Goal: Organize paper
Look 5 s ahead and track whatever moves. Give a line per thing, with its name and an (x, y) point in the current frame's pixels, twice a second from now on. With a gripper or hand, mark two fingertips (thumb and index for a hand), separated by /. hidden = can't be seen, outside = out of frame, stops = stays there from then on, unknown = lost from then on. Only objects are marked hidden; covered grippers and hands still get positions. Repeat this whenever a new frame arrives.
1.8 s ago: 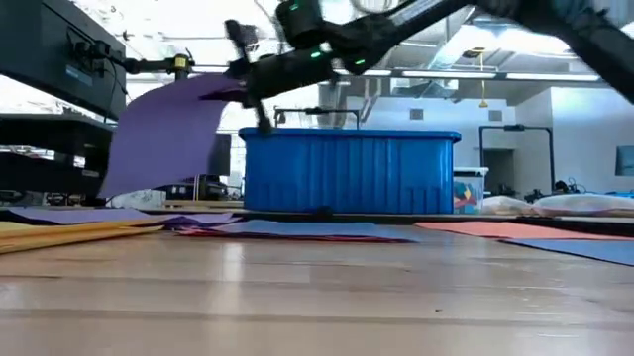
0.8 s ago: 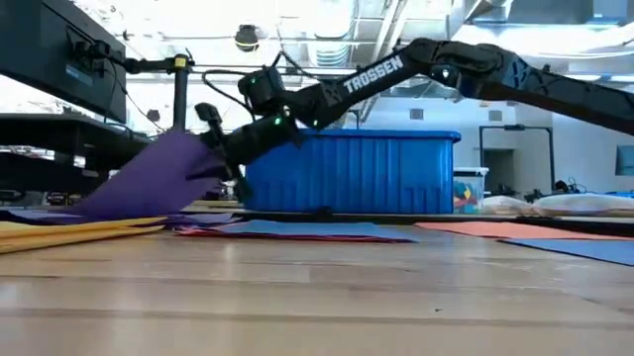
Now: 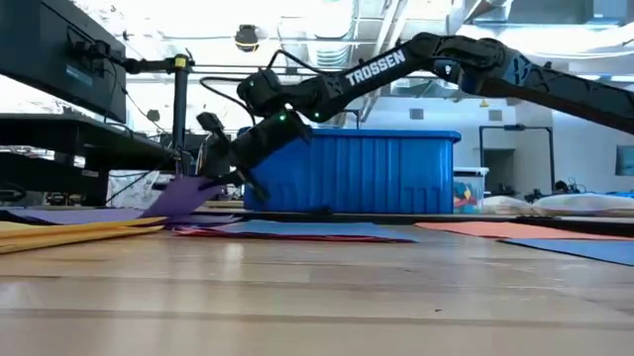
purple paper sheet: (149, 206) (131, 212) (124, 215) stops
red paper sheet: (299, 233) (299, 233) (299, 233) (299, 233) (299, 233) (299, 233) (299, 233) (299, 233) (299, 233) (299, 233) (306, 219)
left gripper: outside outside outside outside outside outside outside (218, 93)/(221, 91) (240, 172)/(244, 170) (252, 218)/(256, 216) (261, 233)/(265, 231)
right gripper: (197, 178)/(199, 190) (215, 182)/(220, 191) (220, 190)/(225, 195) (215, 207)/(220, 209) (215, 189)/(222, 192) (218, 146)/(228, 150) (272, 129)/(281, 133) (374, 180)/(383, 181) (394, 224)/(416, 228) (369, 214)/(402, 228) (361, 183)/(394, 209)

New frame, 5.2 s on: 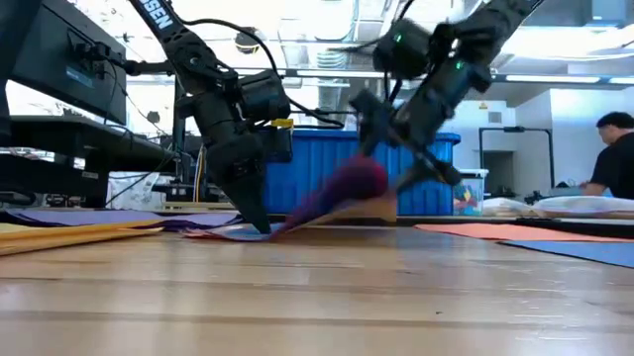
blue paper sheet: (305, 211) (322, 223) (316, 217) (313, 213) (314, 213) (316, 213) (313, 220) (301, 229) (342, 196) (485, 185) (592, 220)
red paper sheet: (311, 210) (322, 227) (325, 216) (324, 212) (317, 220) (309, 228) (305, 232) (302, 232) (296, 232) stops
mixed paper stack with orange sheet: (307, 220) (302, 237) (302, 237) (302, 236) (302, 236) (302, 236) (302, 236) (298, 237) (288, 237) stops
left gripper: (265, 233)/(268, 231) (266, 233)/(269, 231) (266, 233)/(269, 231) (266, 233)/(269, 231) (266, 233)/(269, 231) (266, 233)/(269, 231) (266, 233)/(269, 231) (261, 233)/(265, 231) (239, 177)/(243, 175) (202, 104)/(205, 102) (184, 79)/(188, 77)
right gripper: (359, 161)/(390, 193) (351, 165)/(392, 188) (348, 153)/(382, 180) (346, 143)/(375, 173) (343, 133)/(372, 166) (341, 124)/(369, 159) (341, 155)/(369, 185) (339, 207)/(360, 223) (369, 169)/(377, 172) (532, 128)/(537, 128) outside
hand on the left: (580, 187)/(576, 191) (548, 185)/(541, 187) (584, 181)/(578, 184) (602, 179)/(596, 182) (591, 179)/(586, 181) (580, 178)/(575, 180) (561, 177)/(561, 180) (531, 169)/(539, 174) outside outside outside
hand on the right: outside outside outside (606, 190)/(601, 194) (604, 188)/(599, 192) (602, 185)/(598, 190) (593, 181)/(590, 187) (574, 168)/(570, 174) (517, 141)/(511, 147) outside outside

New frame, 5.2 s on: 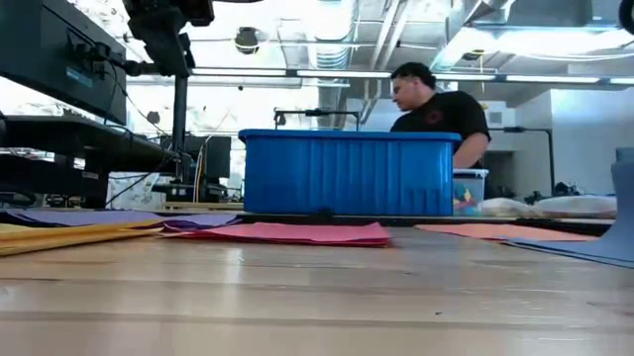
blue paper sheet: (614, 237) (608, 251) (606, 253) (606, 253) (606, 253) (606, 253) (606, 253) (612, 253) stops
left gripper: (183, 78)/(187, 76) (177, 81)/(181, 79) (175, 81)/(179, 79) (175, 81)/(179, 79) (175, 81)/(179, 79) (173, 82)/(177, 80) (168, 84)/(172, 82) (168, 84)/(172, 82) (188, 84)/(192, 82) (228, 148)/(232, 146) (257, 210)/(261, 208)
right gripper: outside outside outside outside outside (581, 224)/(613, 233) (621, 272)/(630, 275) (632, 263)/(632, 267) (470, 182)/(478, 183) (399, 192)/(420, 200) (380, 204)/(403, 216)
hand on the left: outside outside outside outside outside (327, 101)/(318, 99) (319, 83)/(314, 72) (317, 96)/(310, 88) (340, 121)/(334, 117) outside (498, 188)/(508, 197)
hand on the right: outside (486, 183)/(485, 191) (483, 185)/(486, 194) outside outside outside outside (484, 191)/(489, 197) (489, 190)/(499, 195) (550, 192)/(560, 196) (589, 195)/(598, 198)

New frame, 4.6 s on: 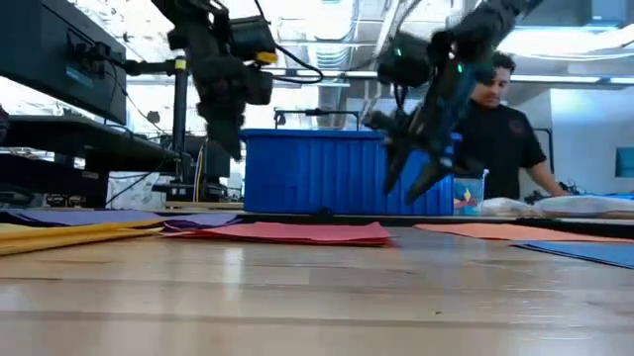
red paper sheet: (293, 232) (293, 232) (296, 230) (296, 230) (348, 208) (381, 190) (368, 191) (363, 192) (361, 193) (364, 194) (368, 194)
mixed paper stack with orange sheet: (283, 236) (283, 236) (283, 236) (283, 236) (278, 235) (273, 233) (272, 237) (272, 245) (277, 249) (287, 252) (295, 268)
left gripper: (236, 161)/(240, 159) (263, 222)/(266, 221) (266, 232)/(269, 230) (266, 232)/(269, 230) (264, 200)/(268, 198) (258, 199)/(262, 197) (248, 235)/(252, 233) (246, 240)/(251, 238) (226, 240)/(232, 238) (251, 246)/(258, 243) (264, 257)/(273, 253)
right gripper: (385, 194)/(408, 204) (378, 207)/(401, 219) (360, 207)/(379, 222) (347, 209)/(366, 226) (372, 181)/(383, 187) (387, 158)/(392, 156) (377, 159)/(382, 158) (376, 159)/(381, 158) (380, 160)/(385, 159) (383, 163)/(388, 161) (385, 163)/(390, 161)
hand on the left: outside (498, 188)/(508, 197) (546, 194)/(535, 200) outside outside outside outside outside outside outside (593, 142)/(592, 152)
hand on the right: (562, 193)/(572, 196) (596, 196)/(604, 199) outside outside outside outside outside outside outside outside outside

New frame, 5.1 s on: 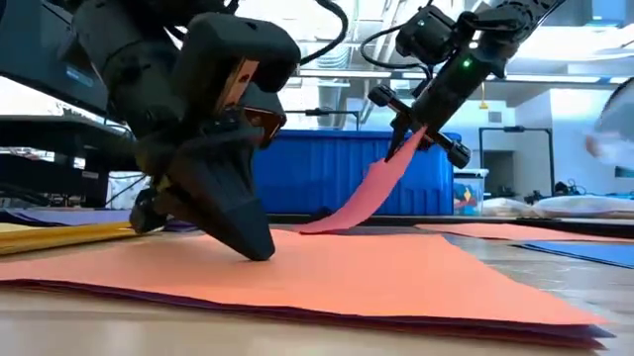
red paper sheet: (369, 194) (367, 194) (336, 210) (312, 222) (314, 223) (322, 227) (329, 229) stops
mixed paper stack with orange sheet: (295, 273) (295, 275) (295, 277) (295, 279) (295, 281) (292, 284) (288, 287) stops
left gripper: (261, 259)/(269, 255) (257, 260)/(266, 256) (255, 261)/(264, 257) (253, 262)/(262, 258) (250, 263)/(259, 259) (246, 264)/(255, 260) (242, 260)/(251, 256) (245, 215)/(253, 211) (254, 196)/(262, 192) (271, 204)/(279, 200) (283, 219)/(290, 215)
right gripper: (385, 162)/(390, 160) (387, 161)/(392, 159) (371, 168)/(382, 173) (357, 182)/(371, 191) (361, 221)/(366, 223) (380, 227)/(386, 229) (396, 215)/(402, 216) (442, 155)/(464, 167) (465, 186)/(509, 221) (453, 218)/(504, 262) (438, 216)/(487, 259)
hand on the left: (593, 142)/(592, 152) (595, 152)/(600, 163) outside outside outside outside (561, 145)/(564, 156) (584, 151)/(579, 161) outside outside outside

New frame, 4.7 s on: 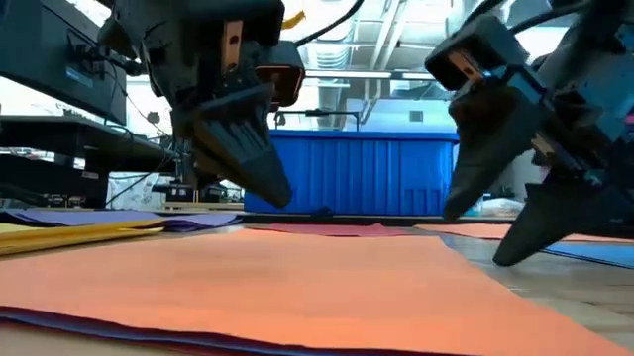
mixed paper stack with orange sheet: (285, 289) (285, 289) (285, 289) (283, 288) (297, 279) (253, 292) (262, 289) (255, 288) stops
left gripper: (280, 207)/(287, 203) (285, 227)/(292, 223) (290, 248)/(297, 244) (294, 257)/(301, 253) (300, 256)/(307, 252) (300, 256)/(307, 252) (300, 256)/(307, 252) (299, 256)/(306, 252) (298, 256)/(305, 252) (303, 245)/(309, 241) (310, 227)/(317, 223)
right gripper: (449, 218)/(499, 262) (430, 215)/(478, 257) (412, 213)/(457, 252) (400, 216)/(451, 250) (382, 211)/(442, 213) (410, 198)/(470, 257) (398, 153)/(451, 221) (383, 152)/(433, 216) (358, 101)/(409, 173) (377, 105)/(419, 171) (412, 135)/(449, 180)

